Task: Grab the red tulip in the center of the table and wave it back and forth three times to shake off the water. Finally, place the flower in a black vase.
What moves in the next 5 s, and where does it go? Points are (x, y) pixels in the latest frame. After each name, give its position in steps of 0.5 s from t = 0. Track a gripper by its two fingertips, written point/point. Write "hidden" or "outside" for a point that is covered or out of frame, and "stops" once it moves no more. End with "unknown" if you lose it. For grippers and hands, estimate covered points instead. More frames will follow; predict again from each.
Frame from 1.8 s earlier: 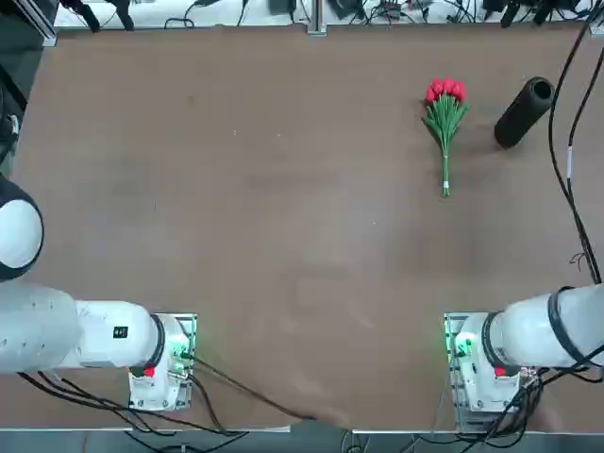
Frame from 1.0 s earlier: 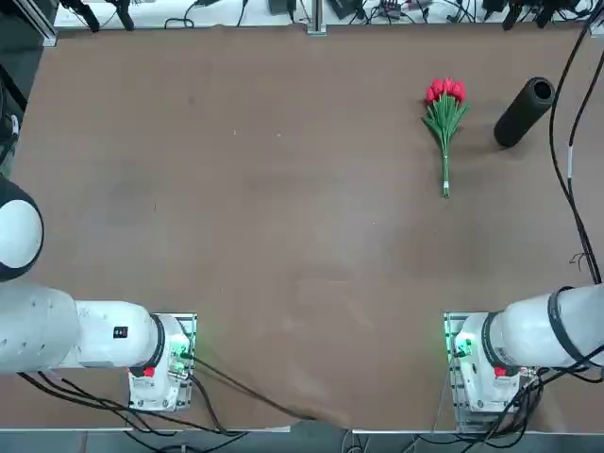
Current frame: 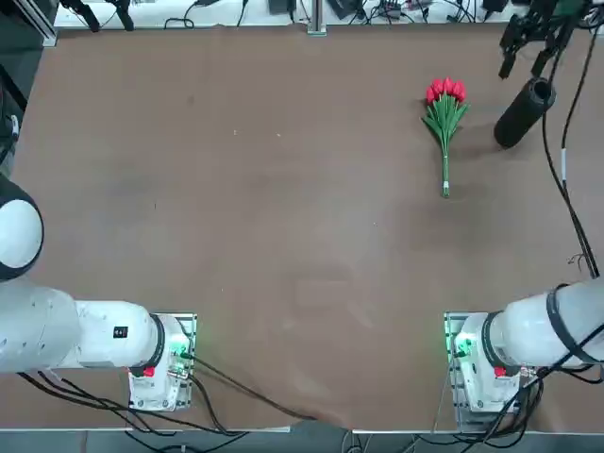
red tulip bunch: (445, 123) (445, 123) (445, 123) (445, 123) (445, 123) (445, 123) (445, 123) (446, 123) (447, 124) (451, 116) (469, 73)
right gripper: (503, 77)/(535, 76) (480, 91)/(509, 92) (456, 105)/(484, 108) (433, 119)/(458, 124) (434, 126)/(457, 130) (435, 133)/(457, 137) (435, 139)/(455, 143) (437, 144)/(452, 146) (442, 144)/(451, 146) (444, 135)/(453, 137) (459, 93)/(468, 95)

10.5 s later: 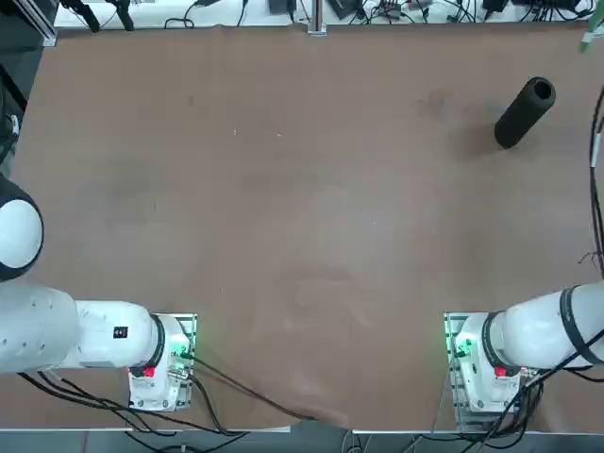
red tulip bunch: hidden hidden hidden hidden hidden hidden hidden hidden (587, 4) (576, 26) (565, 43)
right gripper: outside outside outside outside outside outside outside outside (572, 18)/(581, 24) (562, 41)/(572, 47) (563, 49)/(580, 65)

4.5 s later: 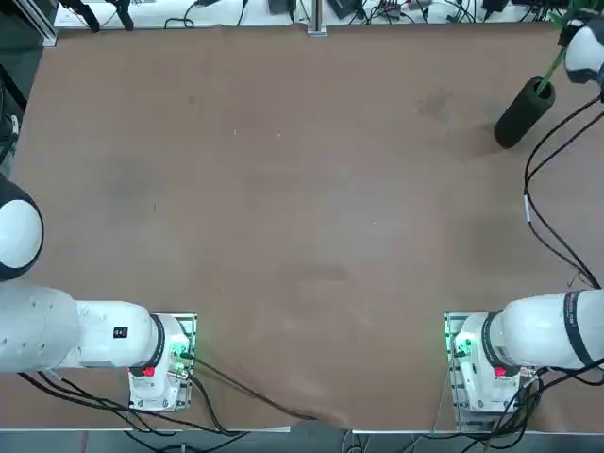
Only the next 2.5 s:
red tulip bunch: (576, 26) (565, 43) (554, 59) (558, 78) stops
right gripper: (562, 41)/(572, 47) (563, 49)/(580, 65) (564, 57)/(589, 82) (567, 66)/(599, 78) (548, 34)/(584, 37) (516, 23)/(550, 21)

